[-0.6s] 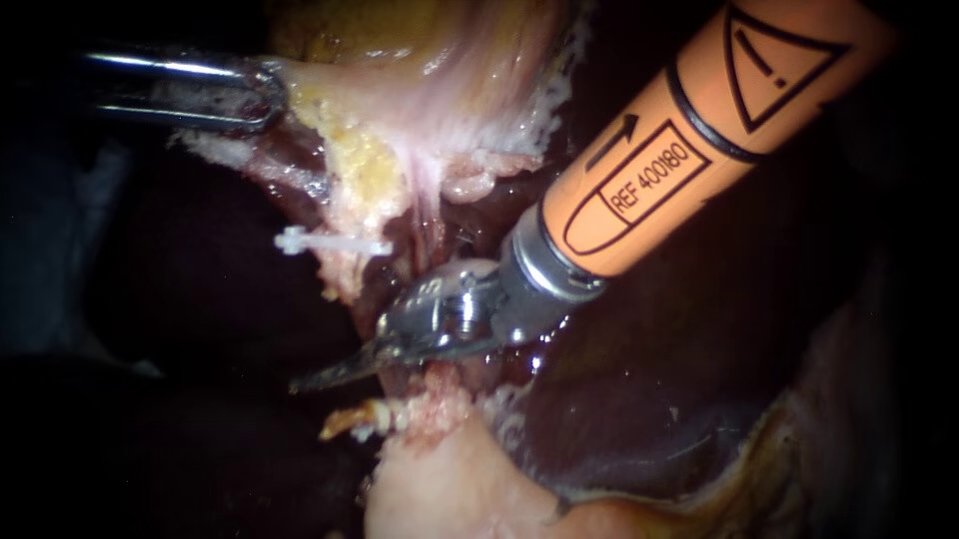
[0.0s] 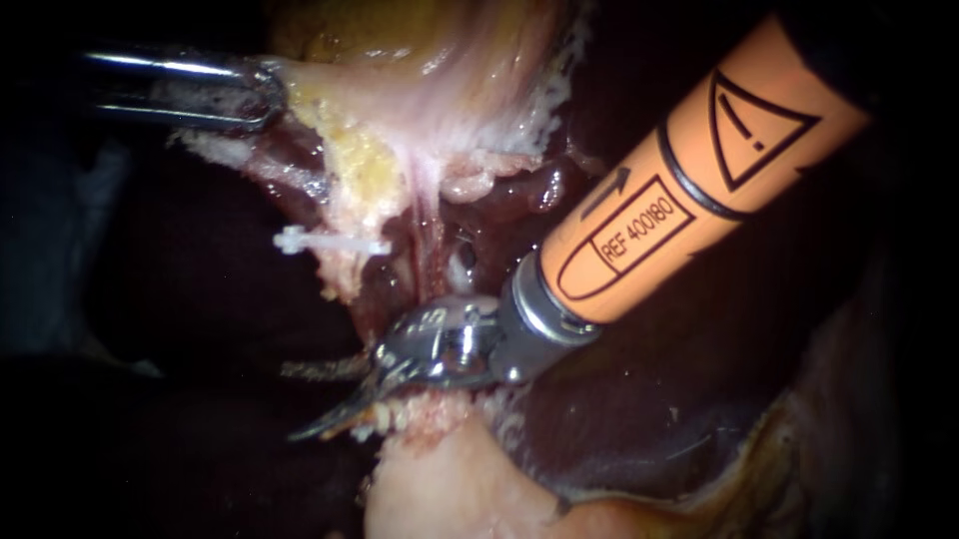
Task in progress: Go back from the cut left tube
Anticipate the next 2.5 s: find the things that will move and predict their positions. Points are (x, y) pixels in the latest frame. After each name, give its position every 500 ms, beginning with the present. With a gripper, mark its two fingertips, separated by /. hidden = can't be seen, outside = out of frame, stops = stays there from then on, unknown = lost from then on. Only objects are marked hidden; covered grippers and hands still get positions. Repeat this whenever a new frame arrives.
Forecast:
yellow gallbladder: (417, 93) (417, 93) (417, 93) (421, 93) (440, 94) (450, 99)
white surgical clip: (331, 241) (328, 240) (328, 240) (335, 240) (368, 248) (394, 262)
left gripper: (285, 81)/(282, 114) (280, 78)/(277, 111) (280, 78)/(277, 111) (292, 79)/(288, 112) (333, 89)/(329, 120) (366, 108)/(361, 138)
right gripper: (282, 370)/(289, 439) (361, 367)/(376, 452) (542, 279)/(555, 375) (614, 248)/(622, 345) stops

